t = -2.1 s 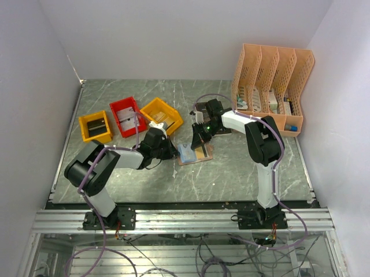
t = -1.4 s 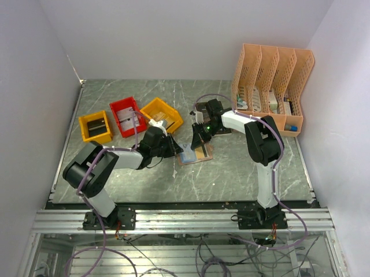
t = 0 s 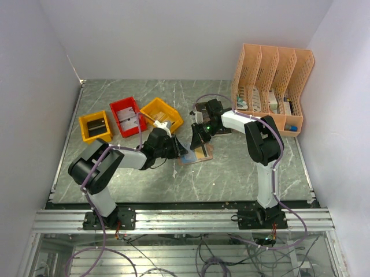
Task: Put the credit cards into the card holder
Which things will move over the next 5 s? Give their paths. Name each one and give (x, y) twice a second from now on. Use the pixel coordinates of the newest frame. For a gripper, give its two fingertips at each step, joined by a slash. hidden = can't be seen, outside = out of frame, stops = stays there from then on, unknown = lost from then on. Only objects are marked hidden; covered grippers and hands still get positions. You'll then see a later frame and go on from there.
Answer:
black credit card: (97, 127) (97, 127) (97, 127) (97, 127) (97, 127) (97, 127) (97, 127) (97, 127) (96, 129) (95, 141) (95, 143)
yellow bin with black cards: (96, 128) (96, 128) (96, 128) (96, 128) (96, 128) (96, 128) (96, 128) (96, 128) (95, 129) (96, 141) (96, 143)
robot's left gripper: (185, 152)/(188, 152) (189, 150)/(192, 150) (198, 149)/(201, 148) (199, 150)/(204, 150) (173, 128)/(183, 128) (100, 121)/(107, 119) (97, 121)/(104, 118) (101, 121)/(108, 119) (106, 123)/(108, 123) (100, 138)/(106, 138) (98, 127)/(98, 127)
robot's right gripper: (191, 149)/(192, 148) (196, 137)/(197, 137) (203, 129)/(204, 128) (205, 127)/(206, 126) (205, 125)/(206, 123) (204, 138)/(205, 124) stops

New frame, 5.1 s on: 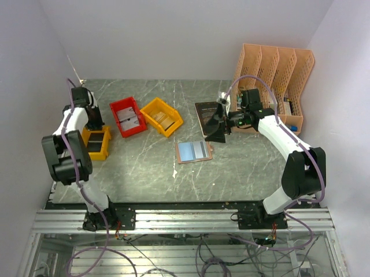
black credit card: (95, 143) (102, 149) (108, 152) (109, 148) (102, 135) (97, 127) hidden hidden hidden hidden (104, 135)
yellow bin with black cards: (96, 143) (105, 147) (110, 151) (108, 147) (100, 135) (94, 129) (97, 132) (101, 134) stops
robot's left gripper: (103, 130)/(103, 130) (115, 141)/(115, 141) (109, 148)/(109, 148) (95, 143)/(95, 143) (97, 120)/(97, 120) (107, 124)/(107, 124) (106, 134)/(106, 134) (109, 151)/(109, 151) (101, 126)/(103, 125) (97, 133)/(106, 131) (103, 137)/(111, 134)
robot's right gripper: (205, 139)/(206, 125) (206, 138)/(207, 124) (210, 136)/(211, 122) (212, 136)/(213, 122) (214, 135)/(214, 121) (217, 134)/(218, 120) (218, 134)/(219, 120) (220, 133)/(221, 119) stops

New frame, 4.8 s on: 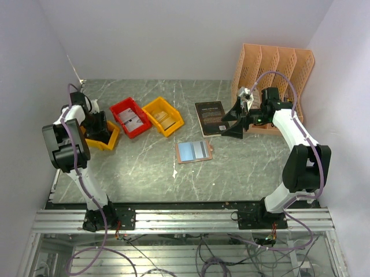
black credit card: (102, 136) (108, 134) (110, 134) (111, 134) stops
robot's left gripper: (102, 137)/(110, 135) (109, 135)/(114, 133) (115, 137)/(118, 135) (117, 135)/(118, 134) (118, 135)/(119, 135) (117, 134)/(117, 134) (111, 134)/(111, 134) (108, 134)/(111, 132) (111, 135)/(112, 133) (119, 134)/(122, 133) (117, 132)/(117, 132)

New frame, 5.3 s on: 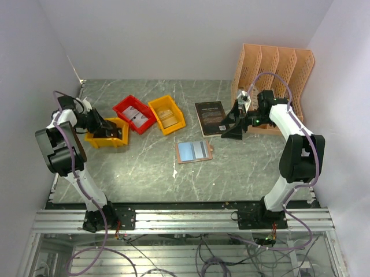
black credit card: (113, 133) (114, 131) (112, 130) (110, 121) (124, 120) (168, 132) (187, 136) (194, 136) (195, 132) (194, 132) (191, 137)
robot's left gripper: (112, 129)/(113, 128) (112, 129)/(113, 128) (107, 127)/(107, 127) (90, 117)/(90, 117) (122, 118)/(122, 118) (164, 130)/(164, 130) (190, 139)/(190, 139) (191, 133)/(191, 133) (192, 131)/(192, 131) (183, 127)/(186, 129) (182, 127)/(183, 129)
robot's right gripper: (221, 136)/(220, 123) (221, 137)/(220, 125) (221, 137)/(220, 125) (221, 136)/(221, 125) (220, 133)/(225, 120) (219, 131)/(223, 120) (214, 131)/(216, 121) (200, 145)/(199, 135) (197, 140)/(197, 138) (196, 136)/(196, 136) (194, 144)/(194, 144)

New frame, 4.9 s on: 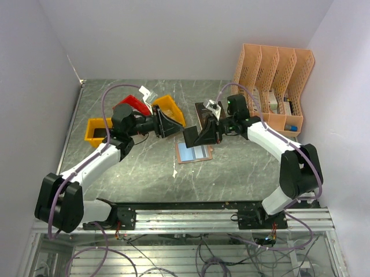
black credit card: (191, 137) (190, 137) (186, 148) (182, 149) (184, 148) (186, 149) (187, 148) (188, 149) stops
robot's left gripper: (181, 126)/(183, 128) (185, 132)/(185, 132) (181, 140)/(181, 140) (174, 146)/(174, 146) (179, 144)/(179, 144) (181, 145)/(181, 145) (182, 144)/(182, 144) (183, 145)/(183, 145) stops
robot's right gripper: (194, 144)/(194, 144) (193, 145)/(193, 144) (197, 139)/(197, 134) (209, 140)/(209, 140) (212, 143)/(212, 143) (212, 145)/(212, 144) (212, 145)/(212, 145) stops

